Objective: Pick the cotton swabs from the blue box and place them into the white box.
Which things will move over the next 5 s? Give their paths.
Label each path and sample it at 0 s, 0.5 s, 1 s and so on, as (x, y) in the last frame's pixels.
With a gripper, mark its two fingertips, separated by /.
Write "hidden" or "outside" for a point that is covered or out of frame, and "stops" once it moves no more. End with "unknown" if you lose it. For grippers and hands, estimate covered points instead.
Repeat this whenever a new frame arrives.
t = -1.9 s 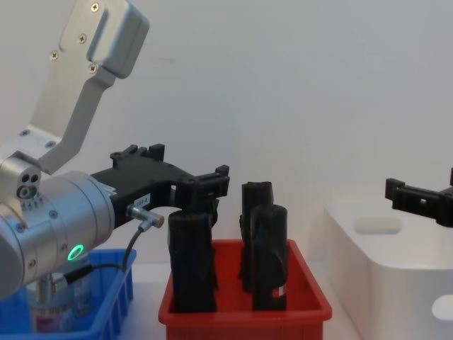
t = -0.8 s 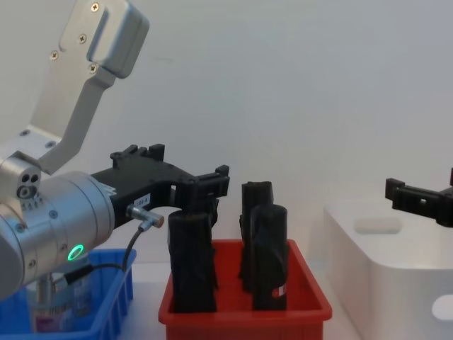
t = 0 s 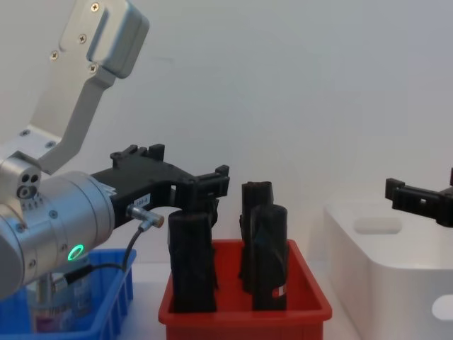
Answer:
black bag roll with red label: (269, 258) (269, 258) (269, 258) (269, 258) (269, 258) (269, 258) (269, 258) (269, 258) (269, 258) (268, 258) (274, 237)
right gripper: (391, 188)/(452, 176) (391, 188)/(452, 176) (391, 188)/(452, 176) (368, 201)/(429, 186) (335, 221)/(393, 204) (295, 237)/(354, 219) (267, 239)/(327, 221) (254, 239)/(313, 222) (251, 239)/(300, 224) (248, 239)/(287, 227) (253, 214)/(286, 205)

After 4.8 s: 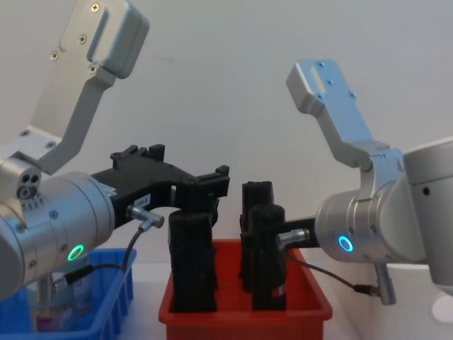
black bag roll with red label: (268, 258) (282, 205) (295, 152) (357, 89) (410, 116) (421, 167) (432, 217) (436, 250) (437, 272) (437, 278) (437, 278)
left gripper: (159, 152)/(224, 174) (159, 152)/(224, 174) (159, 152)/(224, 174) (159, 152)/(224, 174) (159, 152)/(224, 174) (115, 154)/(183, 176) (72, 157)/(142, 178) (42, 182)/(110, 199) (22, 222)/(85, 233) (16, 245)/(76, 255) (23, 261)/(79, 271)
right gripper: (246, 239)/(279, 228) (264, 178)/(296, 171) (282, 117)/(314, 113) (345, 54)/(376, 52) (395, 84)/(426, 82) (400, 99)/(437, 97) (404, 114)/(449, 112) (407, 120)/(452, 118) stops

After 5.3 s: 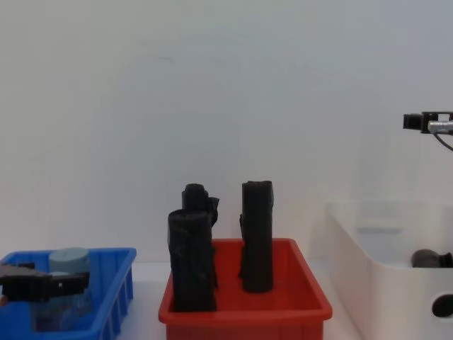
cotton swab jar with blue lid: (52, 305) (52, 305) (52, 305) (60, 296) (94, 252) (150, 175) (208, 100) (248, 59) (262, 59) (256, 80) (253, 97)
left gripper: (29, 270)/(84, 280) (37, 280)/(81, 289) (43, 286)/(76, 295) (51, 274)/(83, 283) (83, 226)/(116, 235) (136, 149)/(173, 161) (193, 71)/(232, 87) (232, 28)/(273, 45) (246, 28)/(288, 44) (240, 51)/(281, 66) (237, 69)/(276, 82)
right gripper: (408, 121)/(452, 119) (408, 121)/(452, 119) (408, 121)/(452, 119) (408, 121)/(452, 119) (405, 120)/(452, 118) (387, 119)/(441, 114) (354, 121)/(412, 109) (317, 138)/(372, 118) (283, 172)/(328, 139) (268, 192)/(308, 147) (263, 186)/(306, 141)

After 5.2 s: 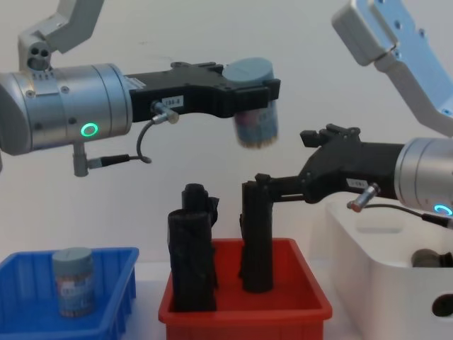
cotton swab jar with blue lid: (252, 103) (267, 106) (269, 108) (272, 105) (278, 104) (284, 104) (314, 106) (372, 114) (427, 136) (449, 163) (436, 223)
left gripper: (236, 75)/(275, 89) (250, 78)/(290, 91) (253, 81)/(293, 95) (253, 81)/(293, 95) (250, 81)/(296, 98) (248, 80)/(298, 101) stops
right gripper: (261, 183)/(306, 138) (254, 166)/(302, 123) (248, 149)/(297, 108) (251, 137)/(290, 113) (257, 136)/(295, 112) (263, 134)/(301, 112) (294, 134)/(331, 113) (351, 139)/(388, 121) (407, 159)/(437, 144) (433, 182)/(452, 171) (417, 181)/(452, 171)

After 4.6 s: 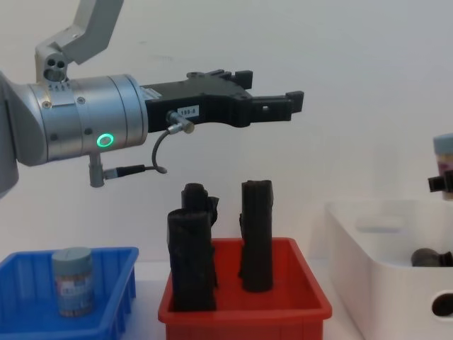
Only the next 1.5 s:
cotton swab jar with blue lid: (449, 167) (433, 237) (430, 290) hidden
right gripper: (432, 184)/(452, 174) (414, 180)/(452, 170) (400, 177)/(452, 167) (397, 175)/(452, 165)

